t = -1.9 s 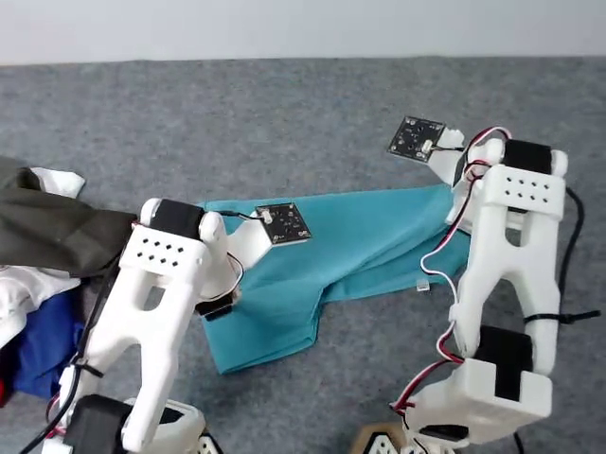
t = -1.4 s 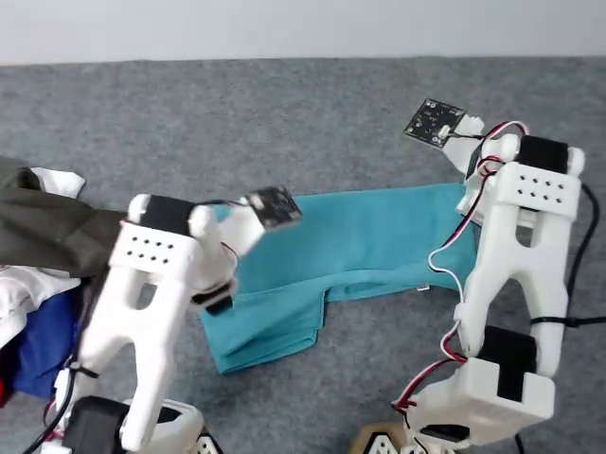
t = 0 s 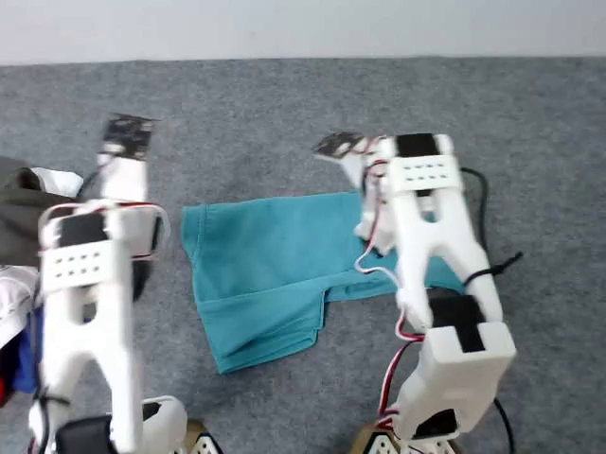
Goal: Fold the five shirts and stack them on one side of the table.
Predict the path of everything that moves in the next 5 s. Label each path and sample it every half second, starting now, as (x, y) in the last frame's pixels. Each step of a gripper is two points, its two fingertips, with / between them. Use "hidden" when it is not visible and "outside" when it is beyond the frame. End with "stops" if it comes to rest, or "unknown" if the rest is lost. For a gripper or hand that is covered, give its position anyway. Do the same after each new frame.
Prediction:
left gripper: (118, 274)/(134, 274) (94, 290)/(106, 288) (69, 306)/(79, 302) (59, 313)/(68, 308) stops
right gripper: (378, 252)/(402, 234) (354, 267)/(381, 248) (330, 282)/(360, 263) (324, 302)/(343, 289) (304, 314)/(315, 302) (277, 336)/(287, 315) (271, 344)/(277, 322) (273, 336)/(276, 328) (276, 280)/(278, 275) (284, 238)/(287, 233) (294, 229)/(302, 222)

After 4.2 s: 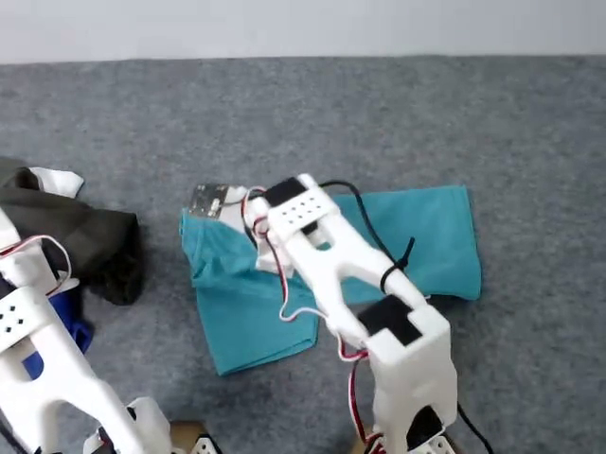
right gripper: (277, 256)/(280, 252) (288, 225)/(292, 221) (297, 231)/(308, 223) (303, 240)/(321, 228) (296, 270)/(314, 250) (292, 317)/(302, 294) (287, 351)/(292, 326) (283, 358)/(288, 337) (276, 346)/(279, 338) (276, 313)/(278, 308) (277, 277)/(282, 271)

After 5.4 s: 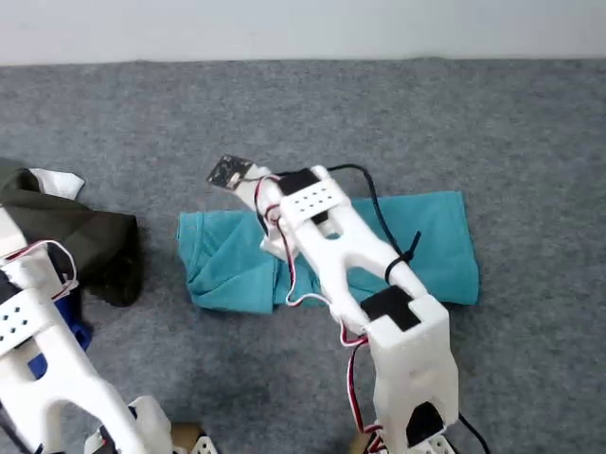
teal shirt: (327, 255) (326, 256) (326, 256) (327, 255) (327, 255) (329, 254) (329, 254) (329, 254) (329, 254) (337, 255) (374, 256)
right gripper: (281, 249)/(292, 239) (280, 269)/(294, 250) (265, 294)/(275, 271) (245, 319)/(250, 294) (249, 289)/(252, 282) (269, 252)/(277, 242) (324, 239)/(345, 222) (419, 221)/(449, 208) (419, 245)/(453, 236) (442, 251)/(462, 246) (485, 250)/(491, 250)

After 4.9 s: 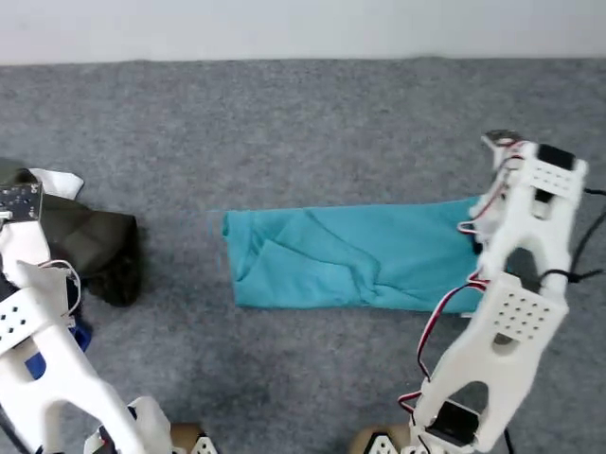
teal shirt: (373, 256) (378, 256) (357, 255) (329, 253) (307, 253) (311, 255) (315, 256) (311, 257) (311, 266) stops
right gripper: (489, 254)/(494, 254) (471, 234)/(477, 233) (406, 233)/(410, 231) (328, 237)/(332, 234) (262, 241)/(265, 237) (307, 237)/(311, 233) (358, 233)/(363, 229) (303, 261)/(307, 256) (273, 276)/(276, 271) (286, 267)/(290, 262) (260, 231)/(264, 226)

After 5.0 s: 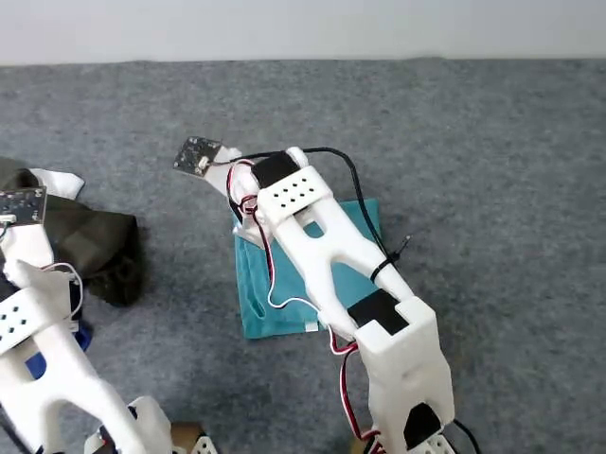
teal shirt: (311, 268) (311, 268) (309, 264) (307, 260) (306, 257) (306, 257) (306, 257) (306, 257) (307, 257) (338, 252) (398, 240)
left gripper: (62, 319)/(73, 316) (62, 319)/(73, 316) (67, 320)/(77, 318) (71, 321)/(81, 319) (74, 322)/(84, 321) stops
right gripper: (260, 231)/(264, 226) (253, 224)/(259, 219) (257, 216)/(263, 210) (260, 208)/(267, 201) (272, 204)/(282, 195) (318, 216)/(338, 201) (343, 219)/(374, 206) (330, 231)/(373, 229) (330, 259)/(378, 255) (371, 250)/(391, 246) (437, 223)/(443, 220)

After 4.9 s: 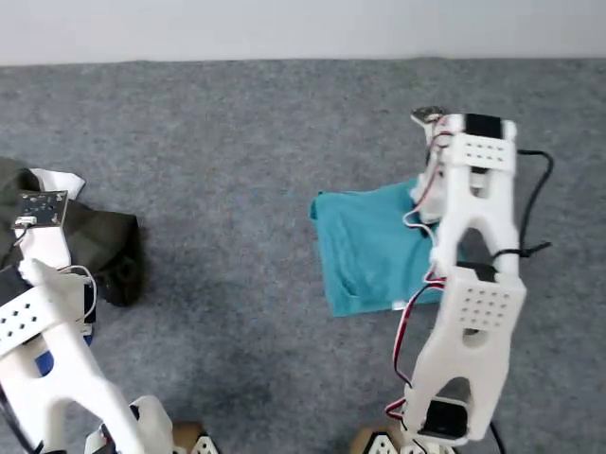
teal shirt: (392, 246) (423, 216) (422, 210) (422, 210) (422, 210) (423, 210) (433, 212) (482, 224) (556, 256) (597, 285) (601, 295)
right gripper: (433, 231)/(438, 228) (455, 193)/(460, 189) (449, 185)/(474, 170) (430, 189)/(465, 193) (420, 194)/(455, 209) (421, 202)/(445, 215) (434, 209)/(448, 219) (495, 212)/(503, 218) outside outside outside

